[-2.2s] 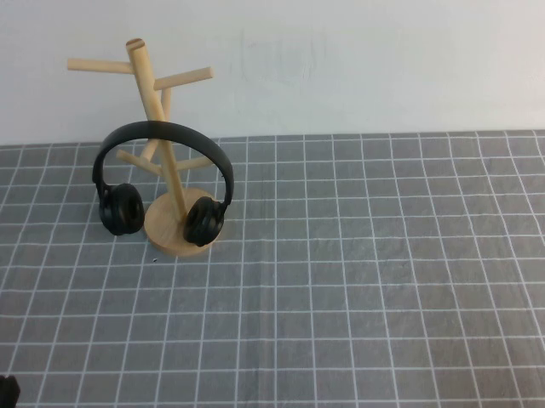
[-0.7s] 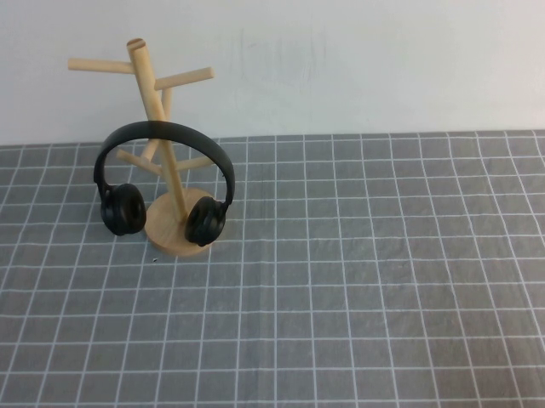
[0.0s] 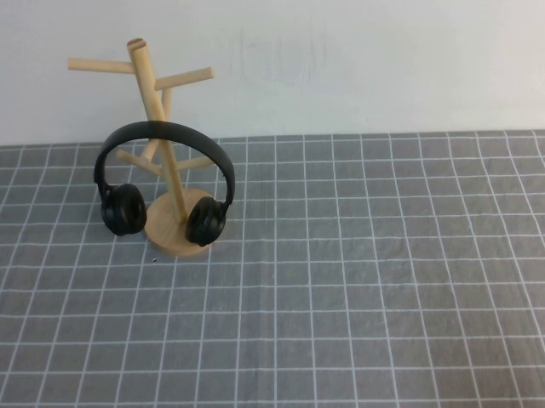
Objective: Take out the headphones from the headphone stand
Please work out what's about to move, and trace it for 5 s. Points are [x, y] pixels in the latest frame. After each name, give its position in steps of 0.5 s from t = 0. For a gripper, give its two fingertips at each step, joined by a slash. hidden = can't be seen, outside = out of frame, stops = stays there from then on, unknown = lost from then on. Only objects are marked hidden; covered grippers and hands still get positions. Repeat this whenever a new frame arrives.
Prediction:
black headphones: [163, 184] [163, 184] [163, 184] [163, 184] [163, 184] [163, 184] [163, 184] [162, 187] [157, 196] [146, 177] [152, 241]
robot's left gripper: outside outside outside outside/[40, 203] [68, 181]/[100, 206] [70, 151]/[102, 174] [87, 144]/[117, 166] [96, 146]/[120, 164] [107, 151]/[111, 154] [76, 132]/[81, 134] [65, 202]/[71, 203]

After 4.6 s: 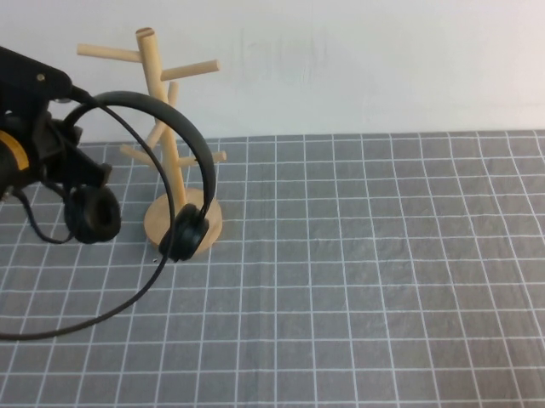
black headphones: [139, 176] [156, 258] [168, 328] [181, 340] [190, 347] stops
robot's left gripper: [68, 133]/[73, 135] [80, 221]/[86, 222] [101, 287]/[106, 288] [122, 325]/[127, 326] [119, 316]/[139, 322] [112, 271]/[113, 271] outside outside outside outside outside

